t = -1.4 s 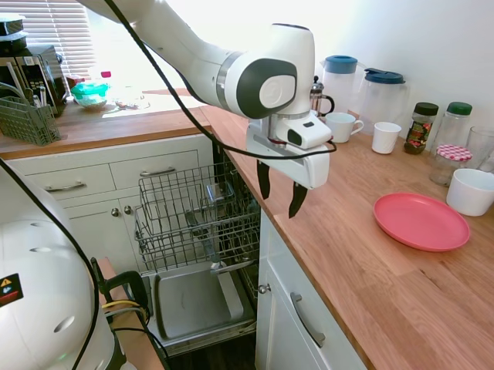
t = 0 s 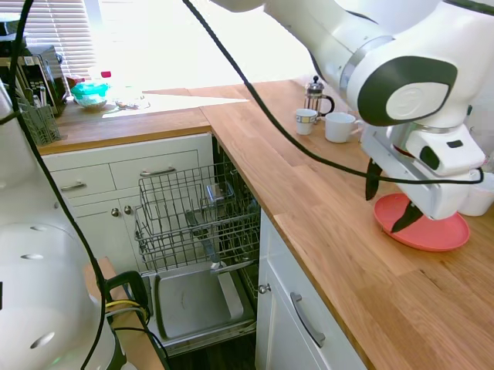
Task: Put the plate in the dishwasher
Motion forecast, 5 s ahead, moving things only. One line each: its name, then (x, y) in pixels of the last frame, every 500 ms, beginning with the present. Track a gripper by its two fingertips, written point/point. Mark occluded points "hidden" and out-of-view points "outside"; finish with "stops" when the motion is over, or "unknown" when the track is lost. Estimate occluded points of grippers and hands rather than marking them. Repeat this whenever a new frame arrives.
red plastic plate: (421, 222) (421, 222) (421, 222) (421, 222) (420, 221) (407, 219) (394, 204) (352, 167) (272, 142) (210, 146) (181, 159)
gripper: (272, 164)/(251, 145) (295, 171)/(275, 151) (308, 182)/(289, 159) (307, 188)/(291, 162) (303, 189)/(293, 172) (300, 185)/(294, 176) (296, 175)/(296, 175) (266, 130)/(266, 130) (184, 113)/(184, 113) (117, 118)/(117, 118) (68, 133)/(68, 133)

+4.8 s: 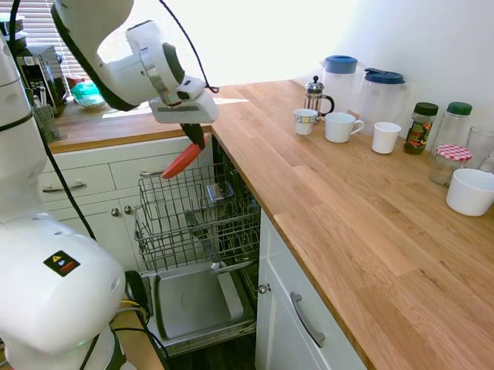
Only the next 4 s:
red plastic plate: (184, 157) (179, 162) (188, 159) (183, 178) (181, 190) (180, 193) (179, 196) (178, 199) (178, 201)
gripper: (81, 129)/(81, 129) (67, 133)/(67, 133) (68, 125)/(68, 125) (74, 156)/(74, 156) (53, 163)/(53, 163) (63, 164)/(63, 164) (66, 164)/(65, 165) (65, 148)/(58, 156) (63, 109)/(49, 117)

